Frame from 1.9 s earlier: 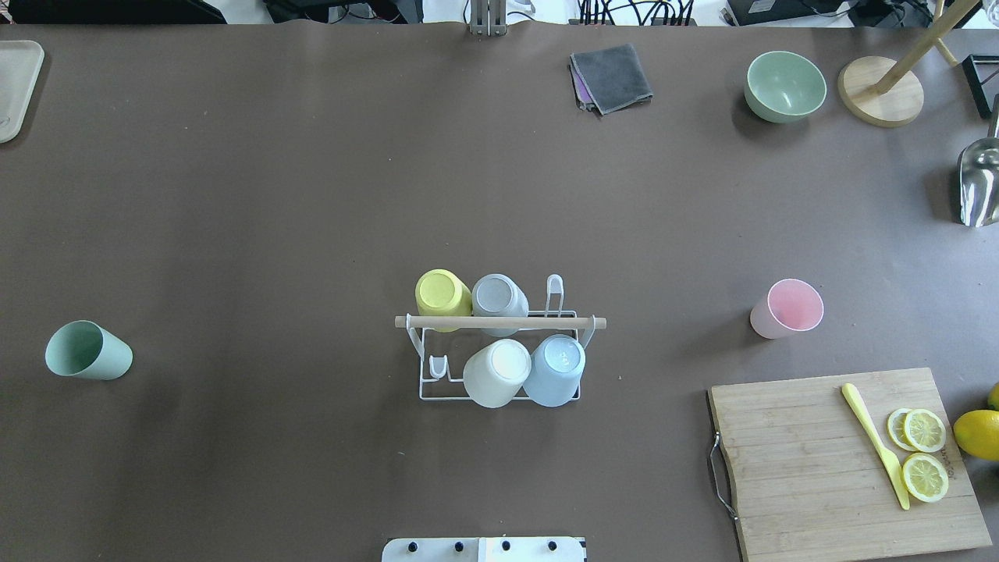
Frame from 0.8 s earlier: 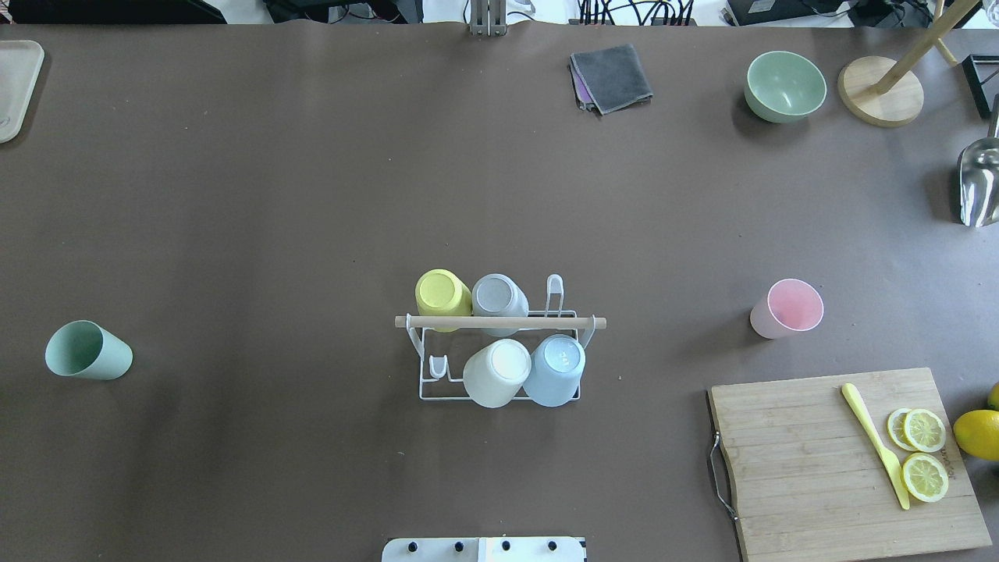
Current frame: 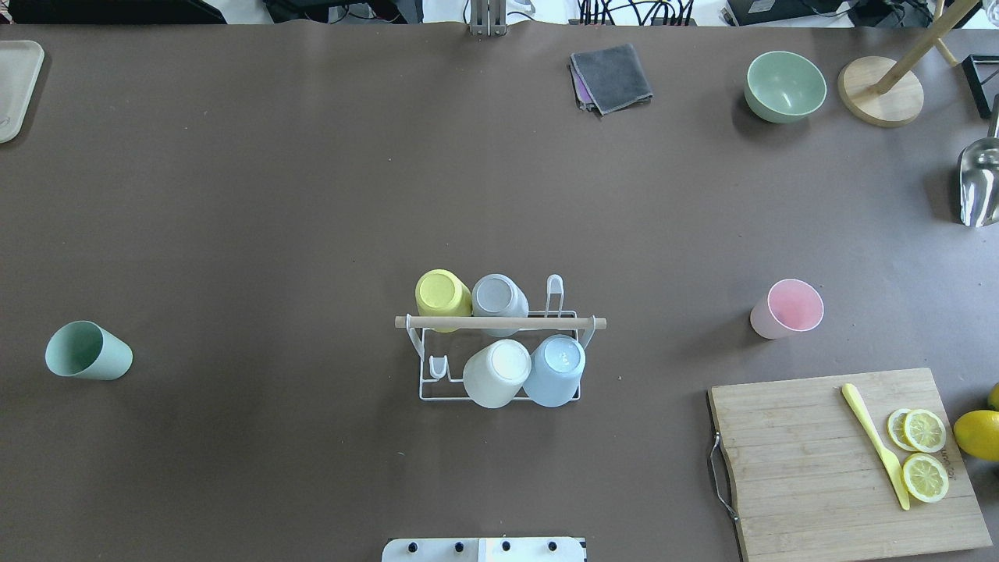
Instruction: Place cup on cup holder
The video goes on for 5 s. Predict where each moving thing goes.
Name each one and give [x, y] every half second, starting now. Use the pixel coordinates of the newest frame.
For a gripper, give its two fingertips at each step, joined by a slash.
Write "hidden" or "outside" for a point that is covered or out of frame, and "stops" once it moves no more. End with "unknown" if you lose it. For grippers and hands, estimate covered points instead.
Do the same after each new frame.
robot's left gripper: outside outside/[17, 192] [32, 145]/[81, 192] [70, 125]/[103, 187] [115, 151]/[130, 216] [136, 210]/[137, 274] [142, 256]/[134, 319] [131, 288]/[118, 351] [124, 312]/[106, 372] [124, 322]/[107, 381] [109, 327]/[91, 386]
robot's right gripper: outside outside [974, 194]/outside [925, 194]/[967, 165] [883, 197]/[924, 166] [827, 210]/[872, 176] [762, 210]/[808, 175] [741, 248]/[783, 209] [754, 266]/[791, 226] [748, 282]/[785, 245] [739, 298]/[775, 262]

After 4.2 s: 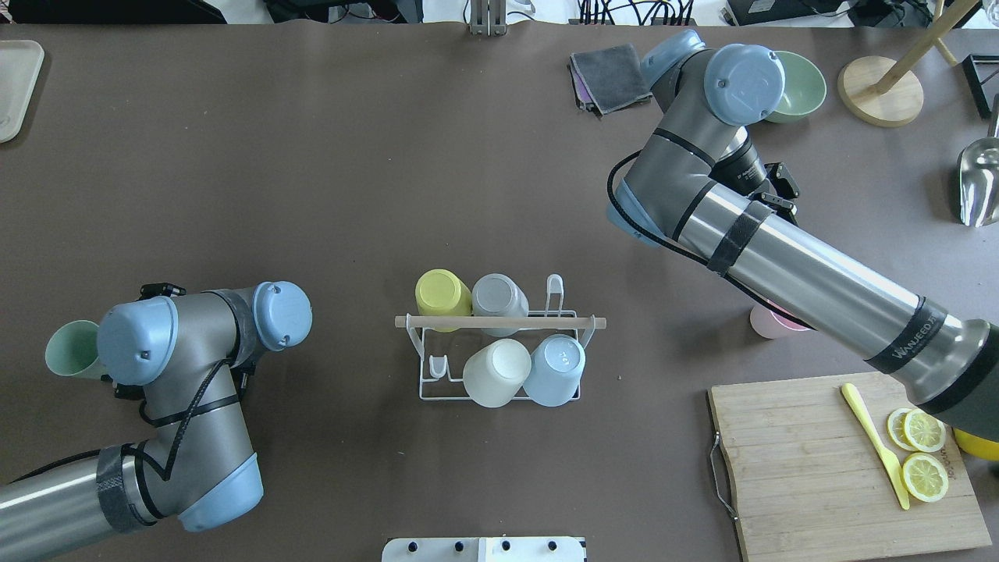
robot's left gripper: [126, 318]/[108, 378] [117, 324]/[100, 384] [104, 329]/[87, 387] [95, 327]/[77, 385] [84, 326]/[65, 383] [79, 328]/[63, 377] [69, 296]/[55, 339] [74, 245]/[62, 289] [85, 201]/[79, 246] [75, 162]/[80, 209] [62, 139]/[82, 185]
robot's right gripper: [754, 275]/[790, 236] [740, 288]/[776, 251] [738, 307]/[774, 269] [740, 317]/[775, 279] [747, 320]/[782, 281] [750, 327]/[785, 287] [759, 328]/[793, 288] [764, 331]/[798, 291] [767, 335]/[800, 294] [775, 338]/[804, 301] [781, 335]/[806, 304]

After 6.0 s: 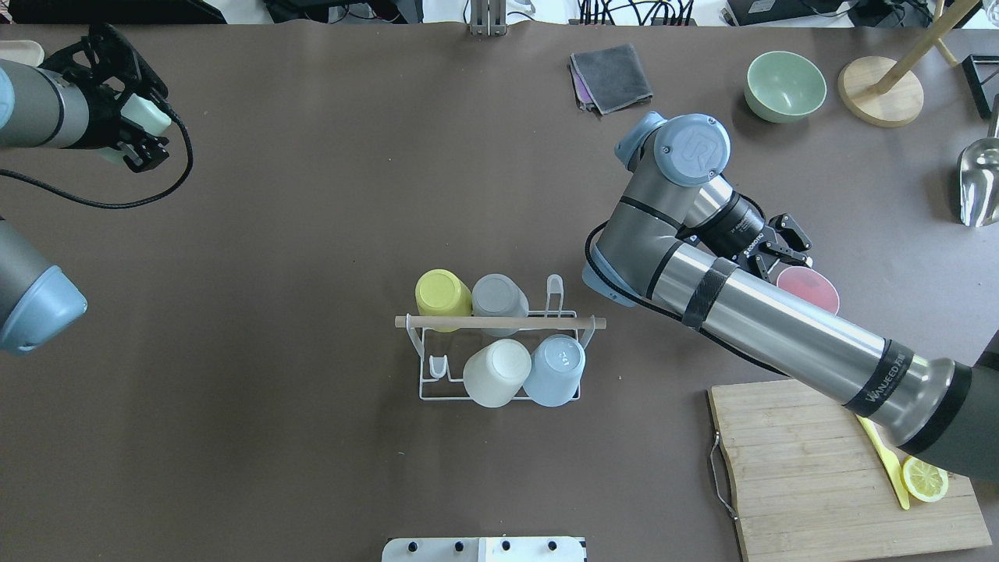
green cup: [133, 128] [175, 114] [200, 152] [214, 220] [288, 282] [385, 343] [432, 368] [435, 362] [437, 359] [438, 365] [439, 371]
pink cup: [801, 297] [804, 262] [771, 234] [715, 210] [691, 195] [680, 183] [653, 183] [612, 192] [582, 207] [573, 231] [563, 256]
robot's left gripper: [132, 104]/[166, 144] [194, 98]/[223, 137] [205, 102]/[230, 148] [229, 183]/[239, 235] [340, 272]/[340, 328] [447, 333]/[450, 393] [465, 335]/[470, 393] [466, 330]/[472, 386] [466, 331]/[472, 386] [465, 332]/[472, 386] [459, 323]/[468, 396]
robot's right gripper: [790, 320]/[814, 287] [791, 291]/[816, 255] [781, 265]/[805, 229] [715, 239]/[738, 204] [676, 222]/[697, 188] [678, 212]/[695, 177] [654, 202]/[669, 164] [586, 226]/[602, 183] [574, 238]/[591, 193] [567, 262]/[578, 215] [551, 286]/[558, 237]

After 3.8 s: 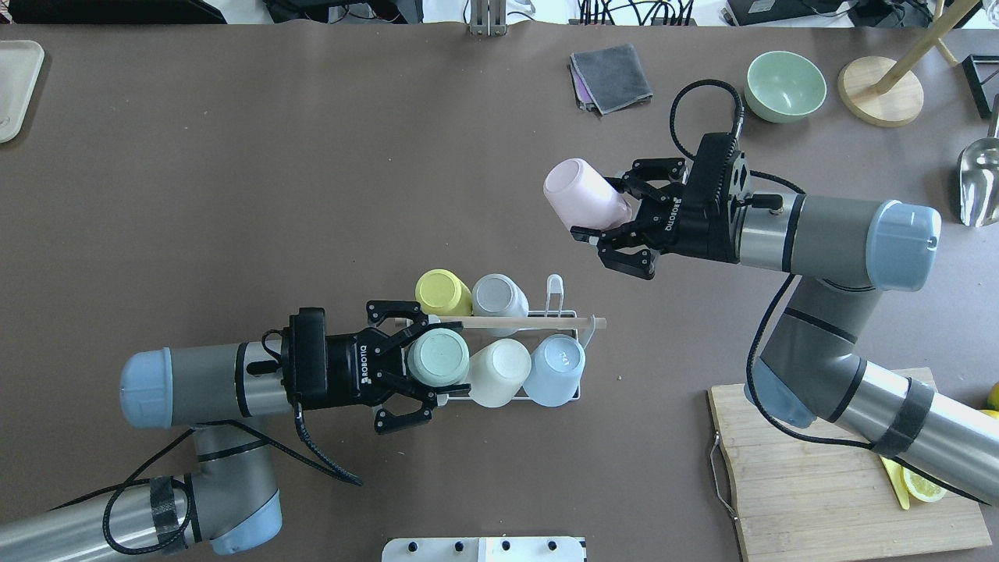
pink cup: [585, 198] [576, 223] [566, 248] [564, 265] [565, 270] [559, 267] [563, 276] [565, 291] [567, 297] stops
robot's left gripper: [466, 331]/[473, 386] [465, 332]/[472, 386] [463, 328]/[471, 390] [458, 321]/[468, 395] [450, 298]/[462, 370] [418, 226]/[439, 293] [367, 189]/[397, 248] [283, 208]/[317, 258] [186, 247]/[226, 287] [7, 258]/[59, 281] outside
robot's right gripper: [572, 229]/[591, 185] [573, 256]/[586, 210] [553, 276]/[561, 228] [554, 295]/[559, 245] [556, 297]/[560, 248] [550, 296]/[553, 248] [553, 302]/[555, 254] [560, 310]/[562, 251] [576, 295]/[578, 230] [662, 235]/[658, 177] [778, 180]/[792, 149]

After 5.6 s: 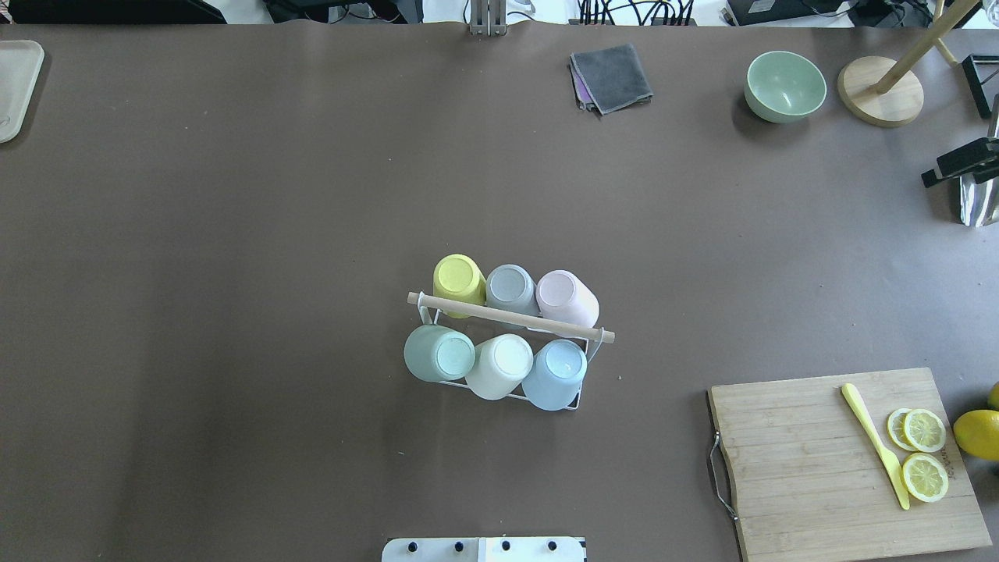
robot's right gripper: [926, 181]/[973, 177] outside outside outside outside outside stops

